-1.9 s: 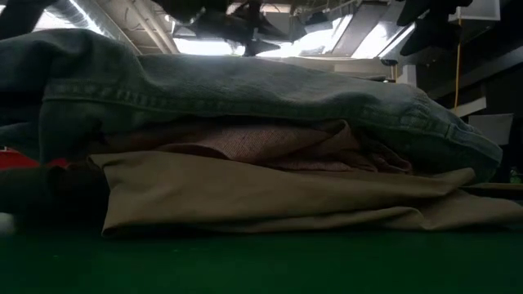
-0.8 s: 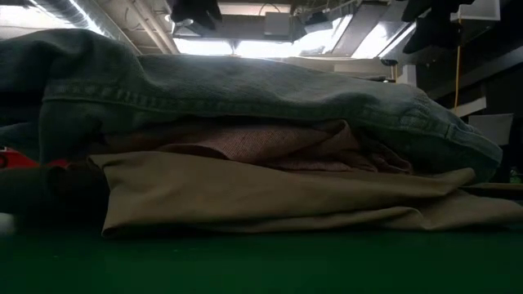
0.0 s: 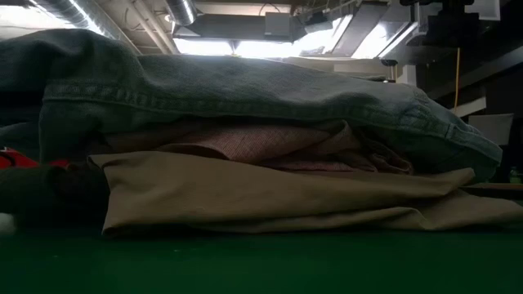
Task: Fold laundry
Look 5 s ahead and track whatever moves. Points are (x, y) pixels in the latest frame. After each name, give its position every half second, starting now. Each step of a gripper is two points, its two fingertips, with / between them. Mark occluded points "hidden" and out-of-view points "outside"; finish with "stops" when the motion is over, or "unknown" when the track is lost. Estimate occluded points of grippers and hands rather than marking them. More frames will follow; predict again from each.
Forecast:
light blue jeans: (241, 102) (241, 102) (246, 103) (248, 106) (252, 107) (253, 109) (255, 109) (258, 108) (253, 106) (244, 100) (242, 97)
pink shirt: (257, 147) (257, 147) (261, 146) (263, 148) (266, 147) (268, 148) (273, 149) (278, 148) (275, 146) (266, 143) (265, 142)
khaki trousers: (290, 196) (290, 196) (294, 195) (296, 195) (299, 195) (301, 195) (305, 195) (310, 195) (307, 195) (297, 194) (295, 194)
dark green garment: (188, 200) (188, 200) (192, 200) (195, 199) (200, 199) (202, 199) (206, 199) (211, 199) (207, 199) (195, 199) (192, 199)
left gripper: outside (102, 78)/(127, 69) (97, 131)/(119, 108) (94, 171)/(114, 139) (101, 180)/(120, 144) (107, 183)/(124, 146) (115, 184)/(132, 147) (124, 184)/(141, 147) (128, 183)/(143, 147) (131, 180)/(143, 147) (134, 174)/(143, 144)
right gripper: (408, 43)/(402, 3) (408, 43)/(402, 3) (407, 43)/(402, 5) (407, 43)/(400, 6) (409, 57)/(402, 21) (414, 93)/(406, 59) (422, 136)/(413, 98) (426, 172)/(418, 126) (413, 180)/(405, 132) (392, 180)/(384, 135) (386, 174)/(381, 138)

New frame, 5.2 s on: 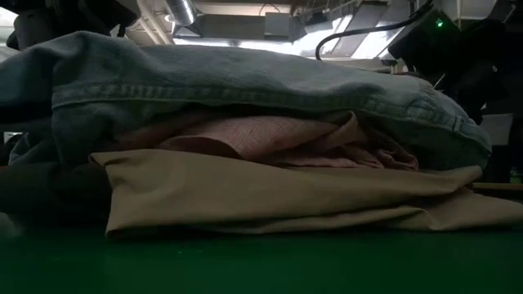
light blue jeans: (242, 96) (241, 93) (231, 69) (221, 45) (215, 21) (211, 25) (211, 37) (219, 39) (228, 47) (239, 56) (248, 25)
pink shirt: (265, 141) (266, 141) (259, 117) (252, 92) (245, 68) (234, 76) (233, 100) (253, 102) (272, 103) (275, 106) (276, 77)
khaki trousers: (294, 194) (295, 194) (287, 174) (279, 153) (275, 127) (268, 131) (275, 155) (299, 163) (314, 157) (315, 154) (319, 121)
dark green garment: (190, 199) (190, 199) (189, 194) (188, 188) (200, 170) (194, 175) (187, 189) (195, 195) (222, 189) (232, 185) (246, 167)
left gripper: (135, 171)/(143, 143) (135, 167)/(143, 139) (133, 149)/(141, 122) (131, 131)/(139, 106) (128, 101)/(136, 75) (91, 118)/(102, 82) (57, 164)/(76, 108) (78, 187)/(101, 113) (124, 189)/(142, 108) (151, 181)/(161, 113) (175, 140)/(180, 88)
right gripper: (384, 171)/(380, 139) (384, 167)/(380, 143) (380, 149)/(376, 127) (376, 131)/(372, 110) (360, 100)/(356, 83) (357, 91)/(353, 75) (362, 98)/(358, 82) (367, 108)/(363, 92) (368, 110)/(364, 94) (368, 110)/(364, 94) (368, 94)/(364, 78)

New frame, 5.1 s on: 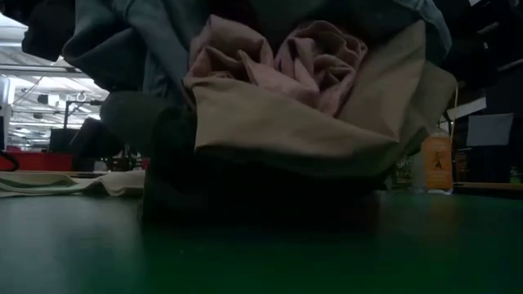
light blue jeans: (249, 16) (227, 30) (216, 41) (212, 47) (216, 49) (226, 47) (243, 44) (265, 42) (281, 33) (275, 9) (257, 2)
pink shirt: (276, 69) (262, 93) (255, 104) (255, 106) (253, 105) (267, 102) (285, 98) (299, 94) (309, 81) (296, 46) (283, 19)
khaki trousers: (320, 113) (314, 144) (312, 155) (311, 159) (308, 156) (317, 153) (331, 147) (345, 138) (353, 120) (334, 78) (315, 47)
dark green garment: (249, 163) (223, 185) (212, 194) (208, 196) (209, 195) (222, 191) (243, 188) (267, 186) (286, 177) (279, 149) (269, 122)
left gripper: (180, 131)/(184, 82) (132, 150)/(142, 92) (80, 173)/(105, 107) (61, 196)/(94, 114) (74, 194)/(104, 114) (109, 192)/(135, 112) (152, 186)/(172, 114) (195, 176)/(206, 121) (229, 158)/(233, 118) (229, 119)/(233, 87) (229, 91)/(233, 63)
right gripper: (368, 90)/(364, 73) (372, 94)/(368, 78) (372, 98)/(368, 82) (376, 98)/(372, 82) (376, 98)/(372, 82) (376, 100)/(372, 84) (375, 103)/(371, 87) (373, 105)/(369, 88) (369, 101)/(365, 84) (349, 78)/(345, 61) (327, 57)/(323, 43)

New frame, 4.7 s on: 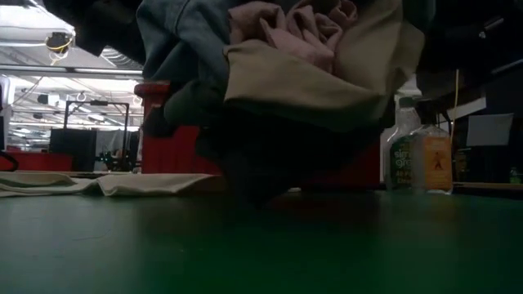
light blue jeans: (274, 4) (245, 0) (229, 0) (229, 0) (229, 0) (232, 0) (235, 2) (235, 11) (236, 34) (242, 64) (249, 94)
pink shirt: (290, 34) (278, 8) hidden hidden hidden hidden hidden (240, 20) (232, 37) hidden hidden
khaki trousers: (325, 65) (309, 34) (288, 10) (279, 5) (275, 2) (267, 5) (259, 12) (250, 32) (244, 51) hidden hidden
dark green garment: (274, 139) (266, 110) (263, 78) (261, 64) (260, 56) (259, 49) (256, 47) (247, 60) (241, 73) hidden hidden
left gripper: (229, 106)/(233, 78) (229, 82)/(233, 53) (229, 53)/(233, 33) (232, 41)/(236, 27) (233, 33)/(237, 22) (236, 28)/(240, 17) (235, 28)/(239, 19) (229, 44)/(233, 34) (221, 69)/(225, 59) (217, 94)/(222, 85) (212, 118)/(218, 110)
right gripper: (339, 69)/(335, 53) (319, 49)/(315, 37) (294, 33)/(290, 20) (285, 26)/(281, 15) (281, 20)/(276, 10) (274, 19)/(270, 9) (266, 22)/(263, 12) (258, 37)/(255, 27) (261, 61)/(256, 51) (280, 90)/(274, 81) (298, 118)/(292, 110)

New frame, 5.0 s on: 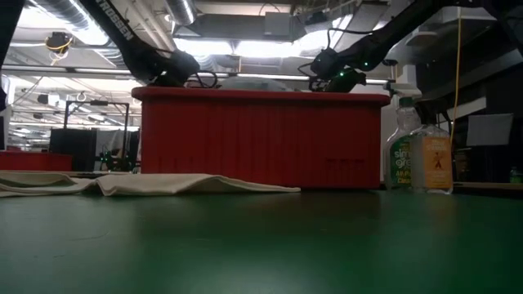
left gripper: (212, 118)/(218, 110) (207, 120)/(217, 108) (201, 122)/(217, 107) (200, 116)/(223, 100) (200, 108)/(228, 95) (215, 89)/(231, 80) (227, 87)/(237, 80) (221, 110)/(233, 102) (214, 122)/(226, 114) (218, 121)/(230, 112) (222, 119)/(235, 111)
right gripper: (298, 118)/(292, 110) (306, 120)/(295, 110) (313, 122)/(298, 110) (315, 116)/(295, 100) (310, 96)/(299, 67) (303, 95)/(295, 61) (292, 106)/(282, 80) (284, 122)/(272, 108) (281, 130)/(269, 118) (278, 129)/(266, 117) (275, 127)/(263, 115)

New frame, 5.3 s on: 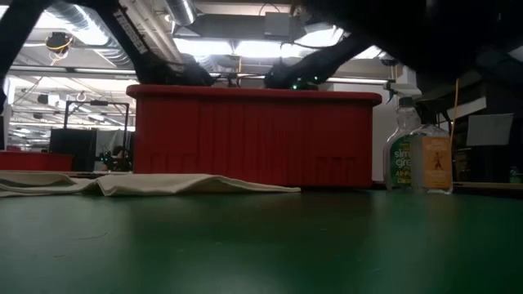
left gripper: (225, 118)/(237, 110) (218, 115)/(230, 107) (211, 112)/(223, 103) (203, 94)/(216, 87) (194, 68)/(208, 62) (185, 42)/(199, 37) (153, 11)/(167, 10) (165, 25)/(177, 20) (152, 43)/(162, 37) (143, 60)/(153, 54) (137, 76)/(147, 71)
right gripper: (274, 127)/(261, 114) (275, 120)/(263, 106) (276, 113)/(265, 97) (281, 100)/(272, 86) (289, 83)/(282, 73) (297, 66)/(293, 61) outside (347, 7)/(343, 0) (381, 41)/(386, 28) (399, 68)/(404, 45) (410, 90)/(412, 58)

